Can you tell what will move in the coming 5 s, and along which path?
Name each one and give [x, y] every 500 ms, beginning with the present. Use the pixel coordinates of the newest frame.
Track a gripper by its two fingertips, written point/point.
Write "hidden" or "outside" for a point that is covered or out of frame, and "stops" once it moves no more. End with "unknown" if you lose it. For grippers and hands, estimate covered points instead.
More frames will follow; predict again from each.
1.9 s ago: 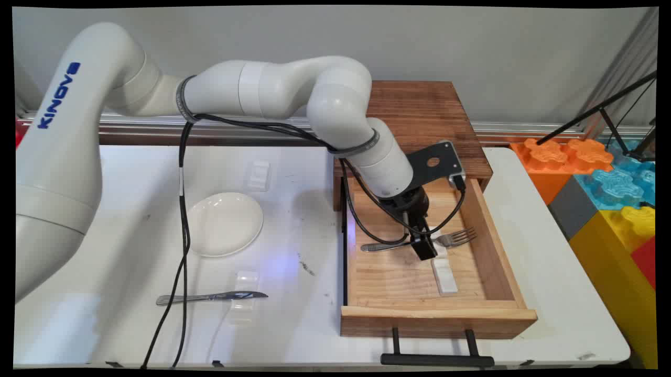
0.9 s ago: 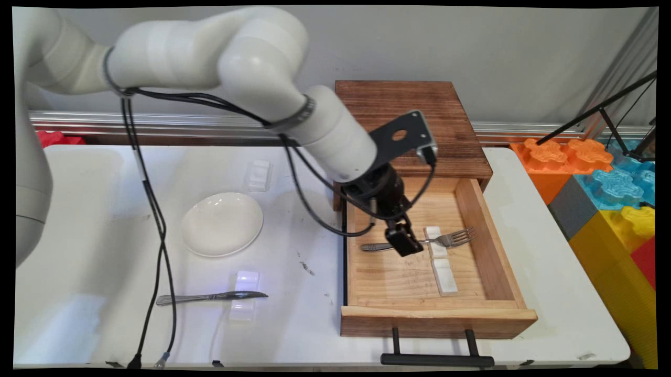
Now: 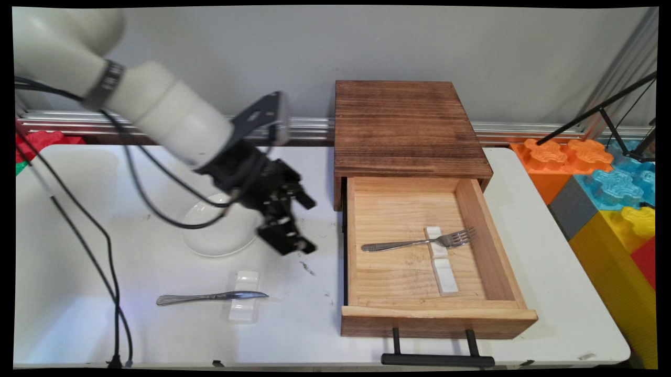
black two-finger gripper: [313, 249]/[312, 205] [231, 263]/[242, 217] [180, 272]/[198, 225] [179, 292]/[196, 245] [182, 305]/[198, 260] [189, 309]/[205, 265] [193, 312]/[209, 269] [197, 314]/[213, 271] [201, 316]/[217, 273] [212, 303]/[219, 286] [214, 299]/[217, 291]

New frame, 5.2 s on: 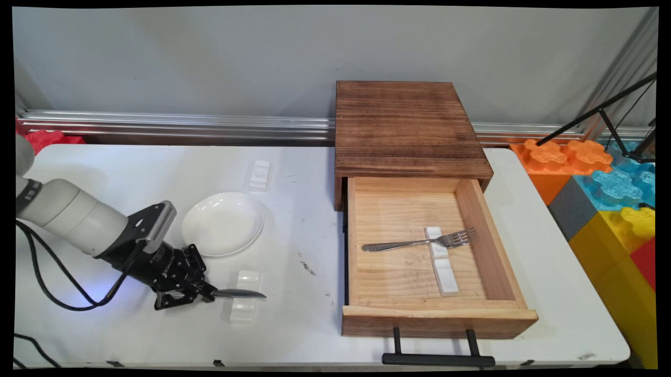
silver table knife: [212, 293] [217, 285] [223, 274] [235, 262] [267, 251] [314, 245] [360, 242] [398, 243] [424, 245] [433, 251] [430, 260]
black two-finger gripper: [213, 299]/[216, 291] [218, 291]/[221, 283] [223, 281]/[226, 272] [236, 268]/[238, 260] [268, 258]/[270, 249] [315, 252]/[316, 243] [361, 249]/[360, 240] [399, 251]/[397, 241] [423, 253]/[421, 243] [433, 258]/[430, 249] [430, 267]/[427, 258]

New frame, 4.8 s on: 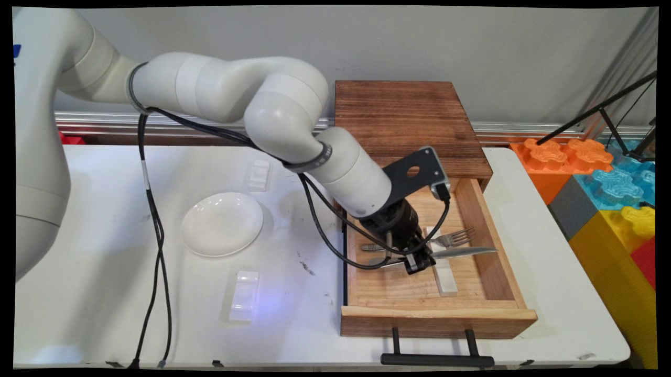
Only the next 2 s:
silver table knife: [432, 256] [427, 265] [424, 271] [423, 275] [421, 278]
black two-finger gripper: [433, 263]/[430, 253] [427, 272]/[424, 263] [424, 278]/[422, 269] [423, 282]/[421, 272] [423, 284]/[420, 274]

